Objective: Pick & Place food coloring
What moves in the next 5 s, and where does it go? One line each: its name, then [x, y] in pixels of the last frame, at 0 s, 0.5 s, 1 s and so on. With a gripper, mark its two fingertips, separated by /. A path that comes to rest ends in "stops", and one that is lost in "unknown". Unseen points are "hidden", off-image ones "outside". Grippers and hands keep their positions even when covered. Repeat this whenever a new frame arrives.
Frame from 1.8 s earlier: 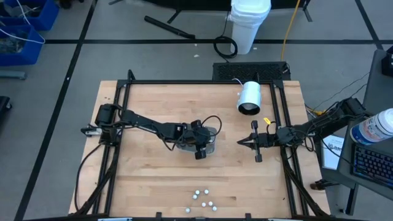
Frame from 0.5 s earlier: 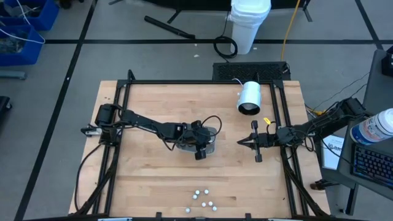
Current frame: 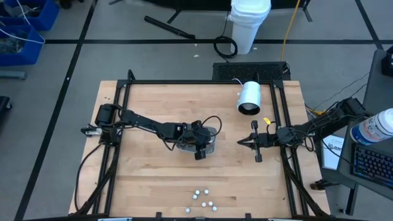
small white-capped food coloring bottle: [187, 211] [187, 211] hidden hidden hidden hidden hidden hidden [185, 163] hidden hidden
robot's left gripper: [210, 139]/[210, 143] [212, 139]/[213, 144] [198, 182]/[197, 188] [189, 210]/[186, 220] [193, 204]/[189, 217] [191, 209]/[189, 216] [191, 211]/[189, 214] [185, 181]/[183, 185] [200, 154]/[199, 157] [217, 143]/[216, 146] [212, 137]/[212, 140]

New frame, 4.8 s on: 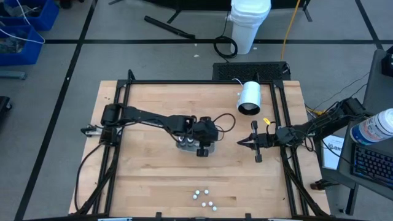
robot's left gripper: [214, 138]/[214, 141] [212, 136]/[212, 139] [211, 136]/[211, 139] [206, 136]/[207, 139] [207, 137]/[207, 140] [207, 138]/[207, 141] [207, 140]/[208, 143] [207, 139]/[208, 144] [205, 144]/[205, 150] [182, 191]/[182, 192] [183, 173]/[183, 173]

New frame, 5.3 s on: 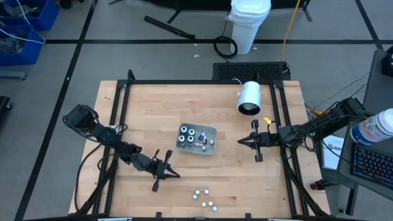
robot's left gripper: [181, 177]/[181, 178] [185, 179]/[185, 179] [194, 199]/[194, 202] [191, 191]/[191, 202] [196, 192]/[196, 203] [195, 190]/[195, 200] [197, 193]/[197, 203] [197, 192]/[197, 203] [198, 192]/[197, 203] [198, 193]/[198, 202] [198, 197]/[197, 200]

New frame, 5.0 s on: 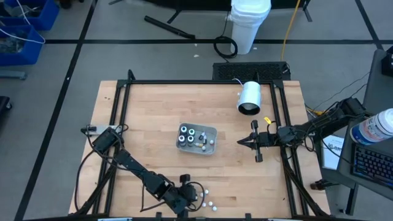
small white-capped food coloring bottle: hidden [185, 176] [189, 167] hidden hidden hidden hidden hidden hidden hidden [199, 140]
robot's left gripper: [198, 197]/[197, 200] [192, 185]/[192, 189] [187, 162]/[188, 166] [208, 149]/[209, 152] [208, 138]/[209, 141] [207, 138]/[208, 140] [207, 137]/[208, 140] [207, 137]/[208, 140] [207, 136]/[209, 141] [209, 138]/[210, 143] [182, 173]/[182, 175]

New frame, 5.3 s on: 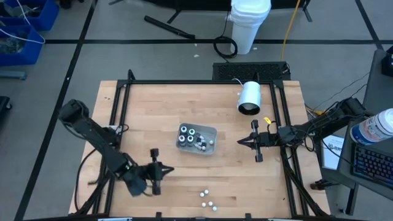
robot's left gripper: [175, 169]/[175, 170] [170, 160]/[170, 160] [162, 147]/[162, 147] [157, 142]/[157, 142] [155, 137]/[156, 137] [155, 132]/[156, 134] stops
robot's right gripper: [237, 141]/[237, 141] [237, 141]/[237, 141] [237, 142]/[237, 142] [237, 141]/[237, 141] [237, 141]/[237, 141] [237, 142]/[237, 142] [225, 158]/[225, 158] [209, 184]/[208, 180] [209, 194]/[205, 184] [203, 197]/[200, 189] [208, 198]/[204, 190]

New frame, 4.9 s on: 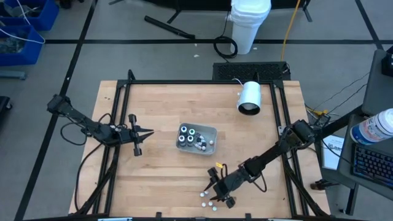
small white-capped food coloring bottle: [206, 192] [206, 192] [206, 192] [205, 188] [205, 182] [205, 177] [211, 169] [203, 143] [202, 135] [198, 139] [198, 141]
robot's right gripper: [208, 199]/[204, 191] [206, 194]/[203, 187] [206, 195]/[203, 189] [206, 194]/[203, 188] [204, 192]/[204, 191] [204, 182]/[204, 180] [211, 168]/[211, 166] [202, 149]/[202, 147] [201, 135]/[202, 133] [197, 138]/[198, 137] [198, 141]/[198, 139]

